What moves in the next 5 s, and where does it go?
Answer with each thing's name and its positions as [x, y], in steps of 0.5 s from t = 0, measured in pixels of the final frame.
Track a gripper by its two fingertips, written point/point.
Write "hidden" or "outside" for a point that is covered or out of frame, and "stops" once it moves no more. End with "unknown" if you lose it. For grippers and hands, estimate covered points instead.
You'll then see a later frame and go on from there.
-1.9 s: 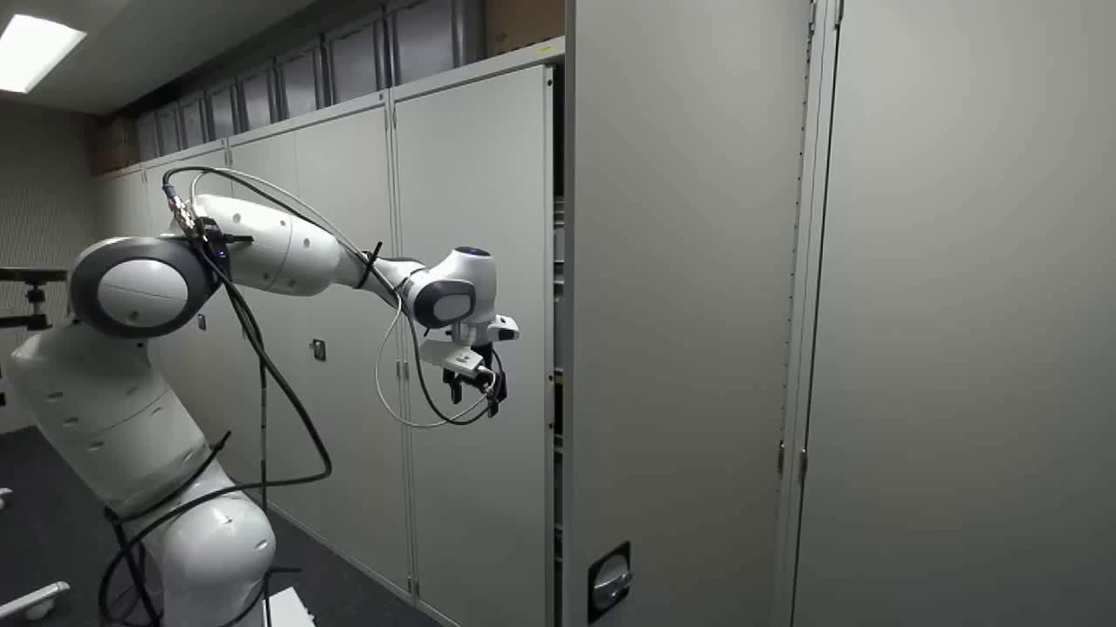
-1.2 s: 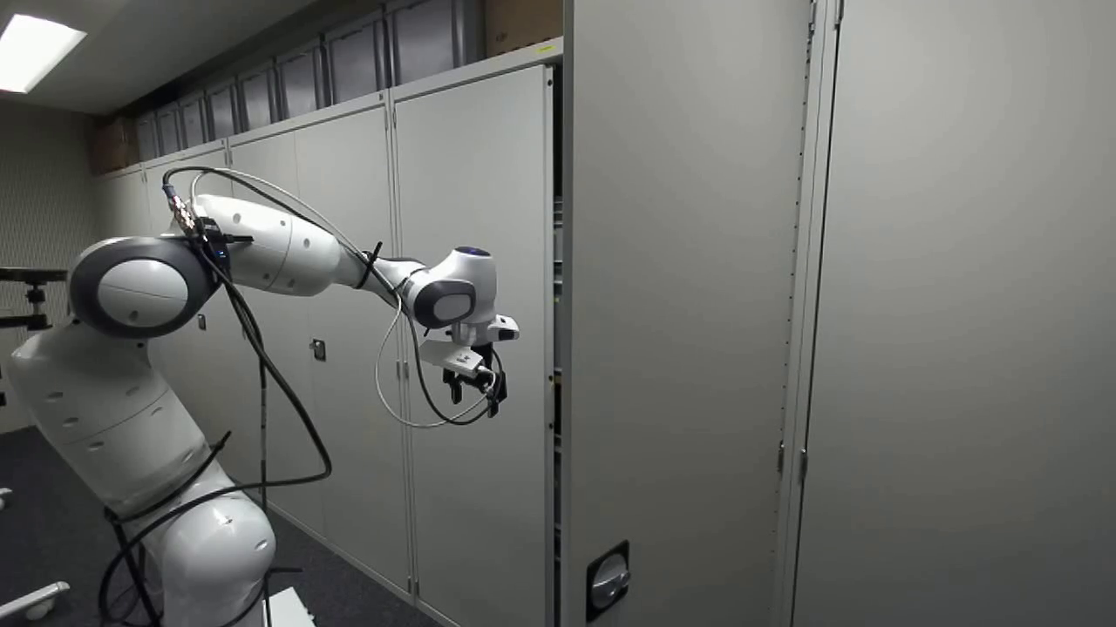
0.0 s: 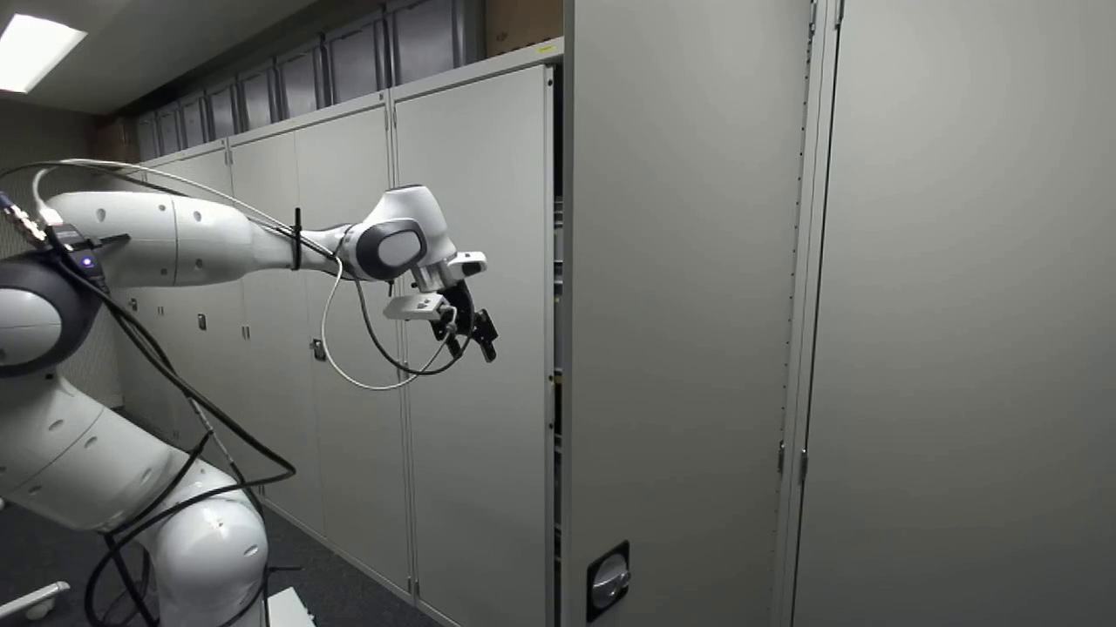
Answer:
gripper: [493, 361]/[463, 358] [486, 327]/[457, 333] [482, 302]/[455, 316] [474, 282]/[451, 300] [468, 272]/[447, 293] [465, 265]/[446, 289] [451, 255]/[439, 282] [452, 264]/[444, 287] [459, 255]/[452, 277] [463, 214]/[456, 240] [480, 214]/[467, 230]

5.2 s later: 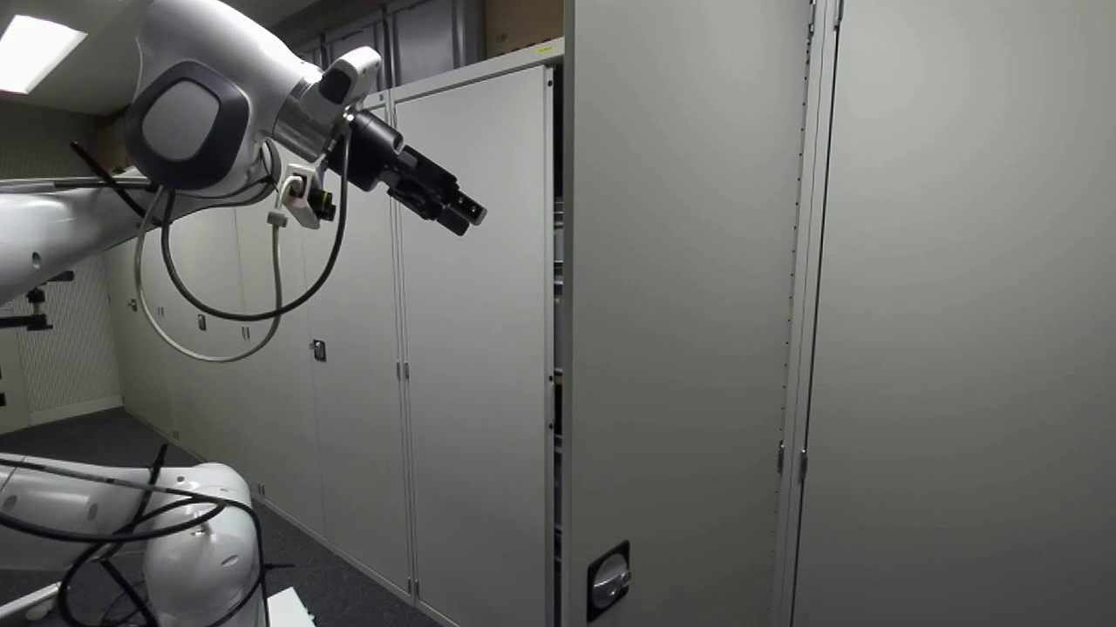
gripper: [485, 218]/[469, 230] [487, 199]/[470, 208] [493, 184]/[471, 192] stops

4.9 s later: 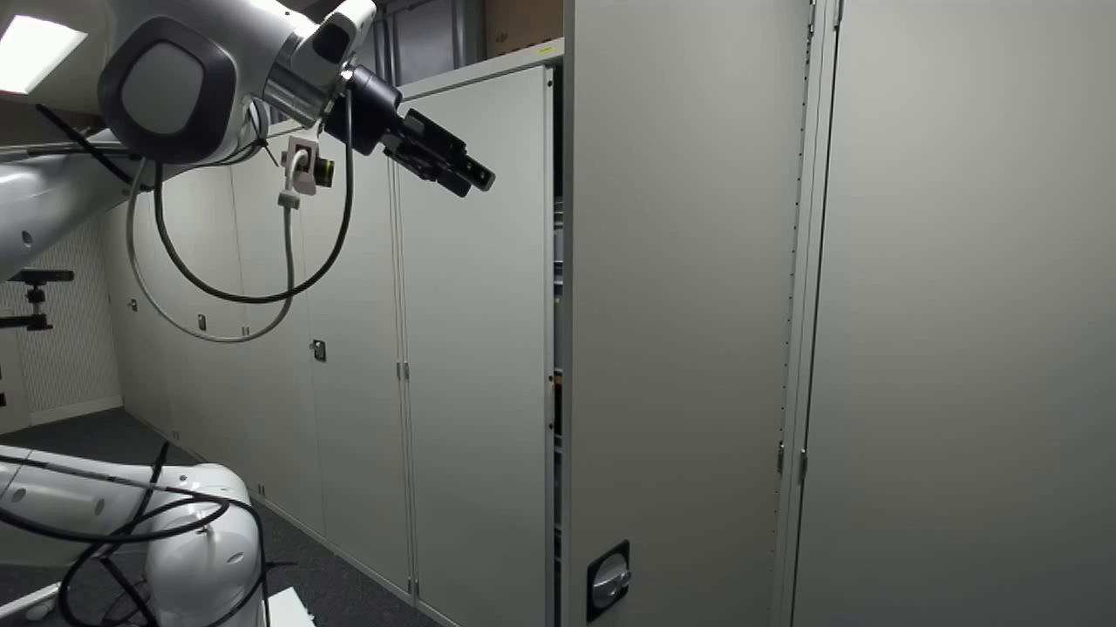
gripper: [493, 184]/[471, 191] [493, 184]/[471, 191] [493, 184]/[471, 191] [493, 184]/[471, 191] [493, 184]/[471, 191] [498, 192]/[475, 198] [530, 208]/[502, 213] [562, 194]/[529, 199] [572, 192]/[535, 195] [582, 190]/[540, 191] [589, 181]/[545, 183]

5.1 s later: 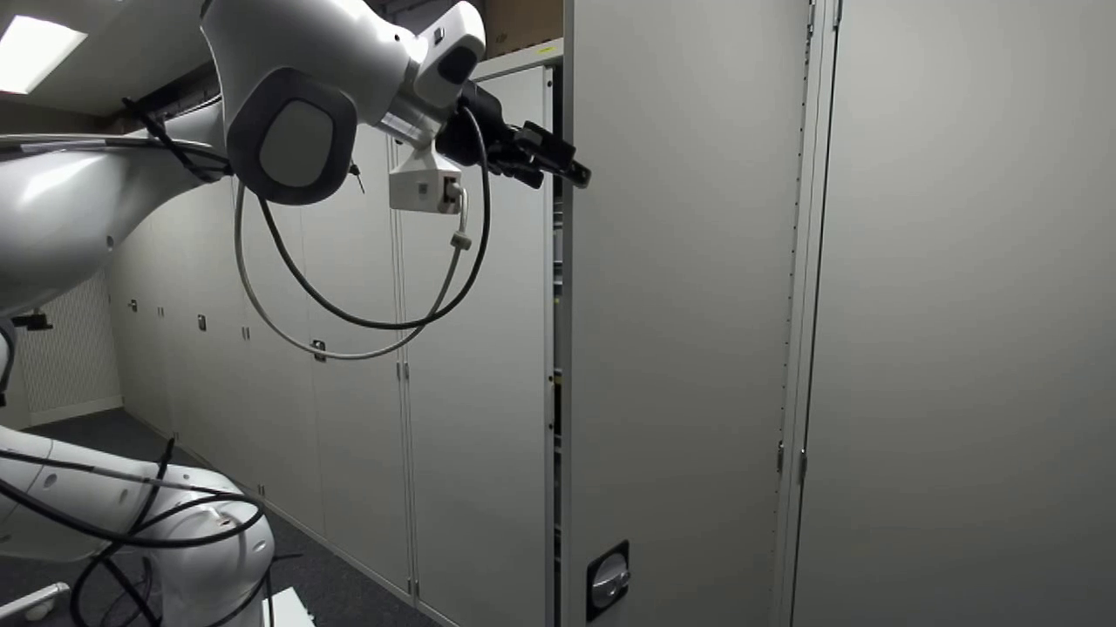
grey metal cabinet door: [680, 313] [680, 313] [680, 313] [676, 313] [670, 313] [662, 313] [656, 313] [650, 313] stops
gripper: [590, 181]/[546, 183] [593, 179]/[547, 184] [594, 174]/[547, 182] [592, 171]/[545, 181] [583, 167]/[537, 178] [570, 162]/[525, 173] [558, 159]/[514, 170] [548, 157]/[504, 169] [539, 157]/[495, 168] [530, 158]/[486, 169] [522, 159]/[479, 170]

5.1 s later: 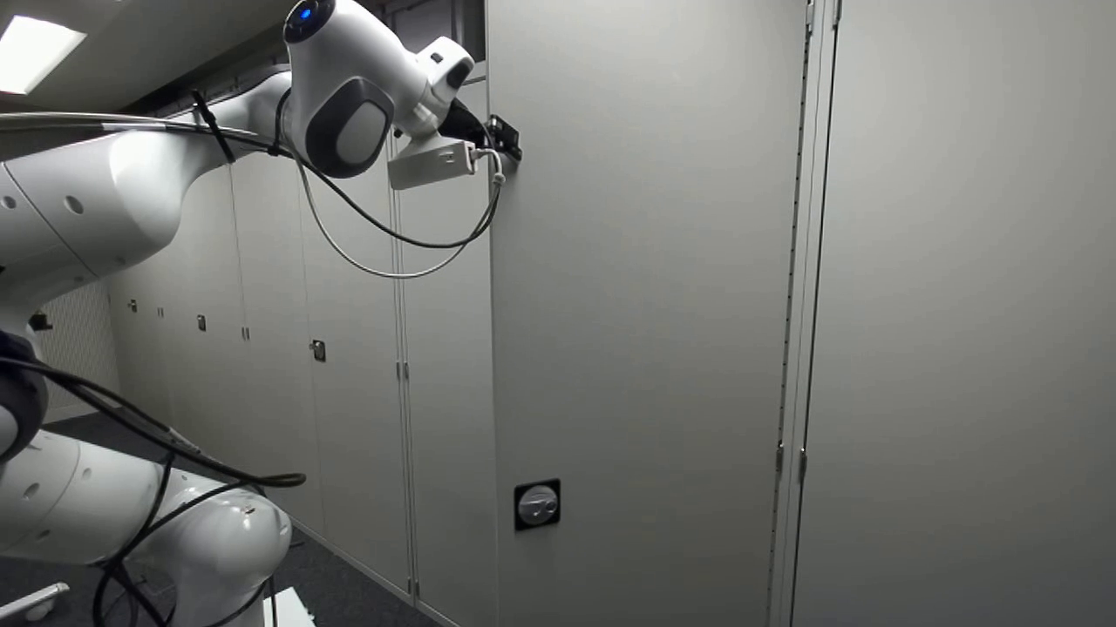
gripper: [522, 160]/[479, 171] [516, 159]/[473, 170] [511, 157]/[469, 167] [509, 159]/[468, 169] [509, 162]/[469, 172] [509, 167]/[469, 175] [506, 172]/[467, 179] [509, 176]/[470, 183] [510, 170]/[471, 178] [491, 172]/[451, 180] [486, 184]/[447, 192]

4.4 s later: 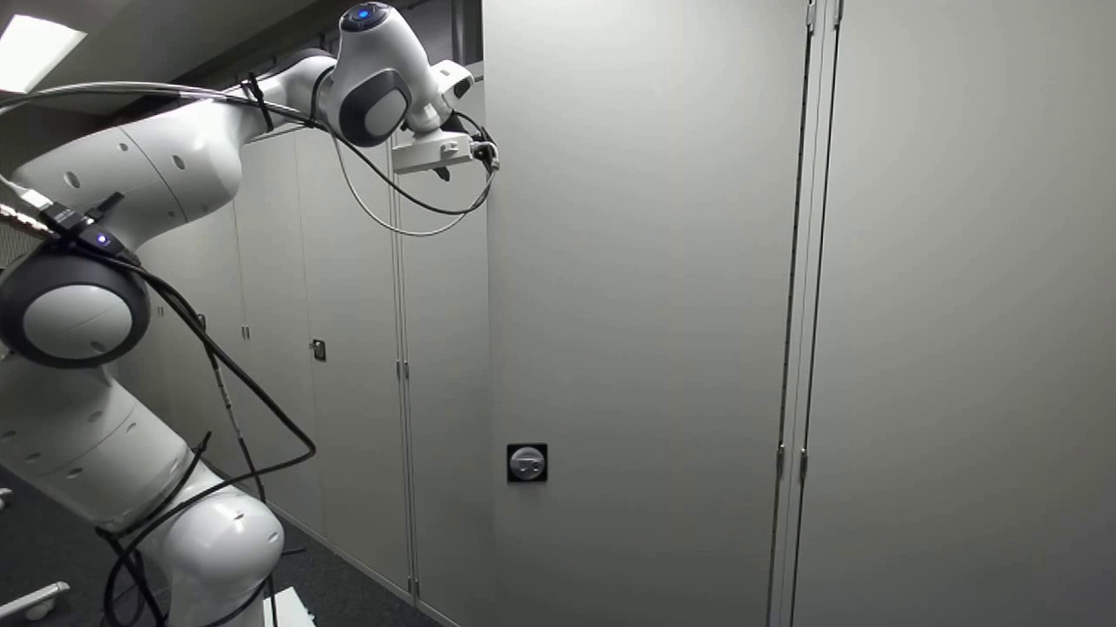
gripper: [493, 171]/[453, 179] [487, 180]/[448, 189] [498, 210]/[459, 213] [516, 227]/[486, 228] [515, 231]/[508, 231] [514, 224]/[514, 224] [515, 219]/[514, 219] [515, 218]/[514, 218] [520, 223]/[520, 223] [530, 223]/[529, 223] [540, 216]/[540, 216]

